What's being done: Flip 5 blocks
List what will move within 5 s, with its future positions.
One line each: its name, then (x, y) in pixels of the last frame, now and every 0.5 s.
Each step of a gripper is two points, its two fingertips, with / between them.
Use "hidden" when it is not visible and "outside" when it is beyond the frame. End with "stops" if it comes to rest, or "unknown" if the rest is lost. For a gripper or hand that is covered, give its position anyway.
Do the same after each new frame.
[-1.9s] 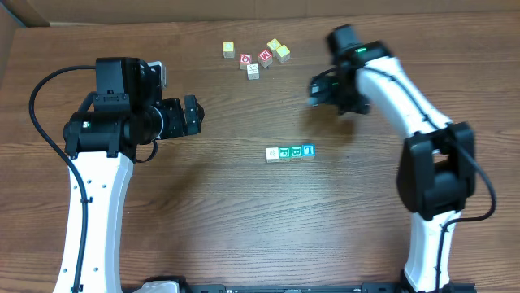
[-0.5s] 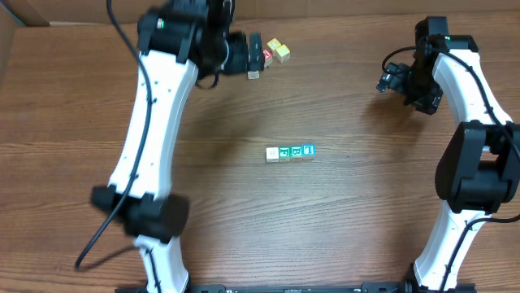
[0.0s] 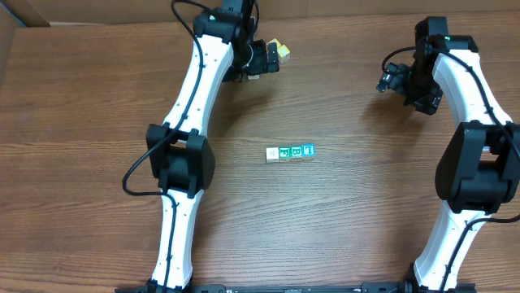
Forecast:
robot's left gripper: (241, 74)/(276, 66) (241, 63)/(266, 57) (245, 63)/(260, 59) (245, 69)/(258, 66) (247, 73)/(257, 71) (247, 74)/(258, 72) (246, 75)/(258, 73) (247, 72)/(258, 71) (248, 74)/(257, 73) (243, 84)/(250, 83) (228, 123)/(239, 122)

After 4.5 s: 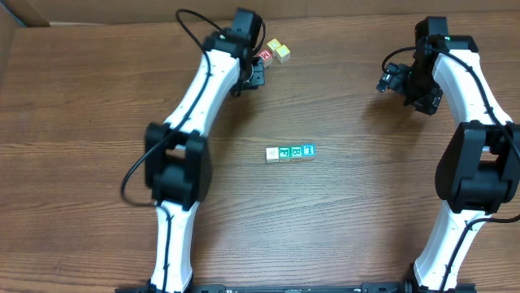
robot's left gripper: (243, 84)/(250, 83) (228, 123)/(239, 122) (218, 139)/(243, 137) (225, 165)/(250, 166) (210, 180)/(225, 177) (223, 191)/(224, 191) (233, 186)/(234, 186) (245, 175)/(245, 175) (239, 172)/(239, 172) (229, 173)/(229, 173) (241, 167)/(241, 167)

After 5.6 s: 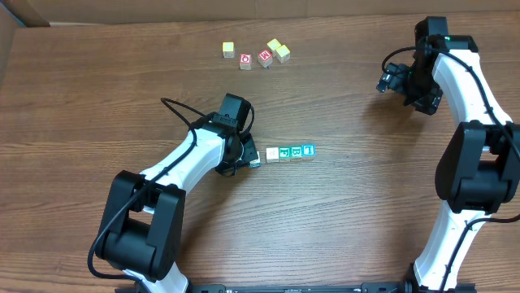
robot's left gripper: (243, 160)/(243, 160) (246, 167)/(246, 167) (248, 161)/(248, 161) (249, 157)/(249, 157) (250, 156)/(250, 156) (244, 169)/(244, 168) (258, 172)/(259, 172) (260, 167)/(260, 167) (256, 168)/(256, 168) (244, 163)/(244, 163) (245, 158)/(245, 158)

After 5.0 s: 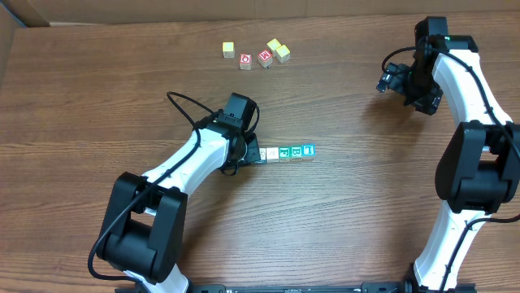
robot's left gripper: (245, 158)/(245, 158) (247, 160)/(247, 160) (250, 159)/(250, 159) (248, 160)/(248, 160) (233, 141)/(233, 140) (224, 146)/(224, 146) (222, 151)/(222, 151) (231, 156)/(231, 156) (243, 156)/(243, 156) stops
robot's right gripper: (382, 91)/(416, 107) (382, 91)/(416, 107) (382, 91)/(416, 106) (382, 91)/(416, 106) (372, 102)/(395, 115) (380, 105)/(380, 105) (354, 118)/(355, 118) (343, 138)/(343, 138) (334, 142)/(334, 142) (331, 143)/(331, 143) (329, 145)/(329, 145)

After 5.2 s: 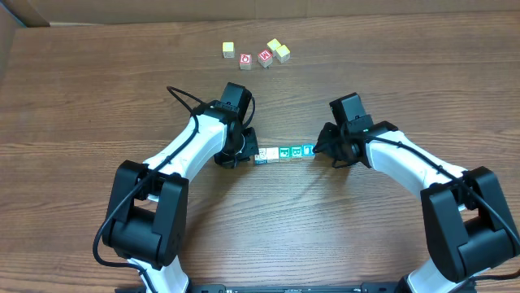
white picture block with blue side: (260, 155) (259, 155) (259, 155) (257, 155) (255, 156) (254, 156) (252, 156) (249, 151) (248, 146) stops
white wooden block: (272, 155) (272, 155) (271, 155) (269, 155) (268, 156) (266, 156) (264, 157) (260, 155) (257, 153) (255, 152) (252, 154)
green letter block: (284, 154) (283, 154) (282, 155) (281, 155) (279, 155) (277, 156) (275, 158) (271, 159) (267, 160) (263, 161) (257, 165)
green letter B block: (297, 153) (296, 154) (294, 154) (293, 155) (291, 156) (289, 157) (287, 159) (282, 163) (276, 167) (271, 170) (262, 176)
blue letter block: (309, 151) (308, 152) (306, 152) (305, 153) (303, 154) (302, 156) (300, 159) (294, 167) (286, 174) (279, 179) (267, 187)
robot's left gripper: (245, 158)/(246, 158) (246, 158)/(246, 158) (246, 158)/(246, 158) (247, 158)/(247, 158) (246, 157)/(246, 157) (245, 157)/(245, 157) (242, 156)/(242, 156) (238, 150)/(238, 150) (238, 144)/(238, 144) (239, 140)/(239, 140) (241, 139)/(241, 139)
robot's right gripper: (326, 145)/(326, 145) (319, 148)/(319, 148) (314, 151)/(314, 151) (314, 151)/(314, 151) (312, 152)/(312, 152) (310, 153)/(310, 153) (308, 160)/(308, 160) (300, 169)/(300, 169) (292, 179)/(292, 179) (283, 188)/(283, 188) (275, 195)/(275, 195)

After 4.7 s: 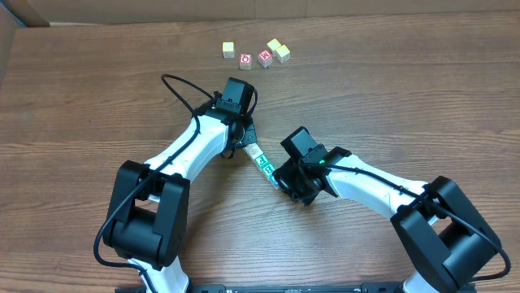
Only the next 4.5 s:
white picture block with blue side: (247, 142) (248, 142) (250, 155) (251, 160) (251, 160) (251, 160) (251, 160) (251, 160) (251, 159) (252, 154)
white wooden block: (254, 152) (251, 155) (246, 165) (244, 169) (244, 169) (244, 169) (244, 169) (244, 169) (244, 169) (247, 165)
green letter block: (262, 162) (254, 168) (242, 177) (237, 181) (237, 181) hidden hidden (237, 180) (238, 179) (241, 175)
green letter B block: (269, 171) (257, 179) (236, 190) (227, 194) (227, 194) hidden hidden hidden hidden hidden
blue letter block: (276, 181) (262, 190) (252, 194) (249, 195) (249, 195) hidden hidden hidden hidden hidden
robot's left gripper: (239, 139)/(240, 139) (242, 140)/(243, 139) (250, 148)/(250, 148) (231, 128)/(231, 128) (183, 129)/(183, 129) (176, 134)/(176, 134) stops
robot's right gripper: (281, 189)/(281, 189) (269, 200)/(269, 200) (265, 199)/(265, 199) (279, 190)/(279, 190) (248, 165)/(248, 165) (212, 213)/(212, 213) (224, 202)/(224, 202) (224, 204)/(224, 204) (231, 203)/(231, 203) (239, 198)/(239, 198)

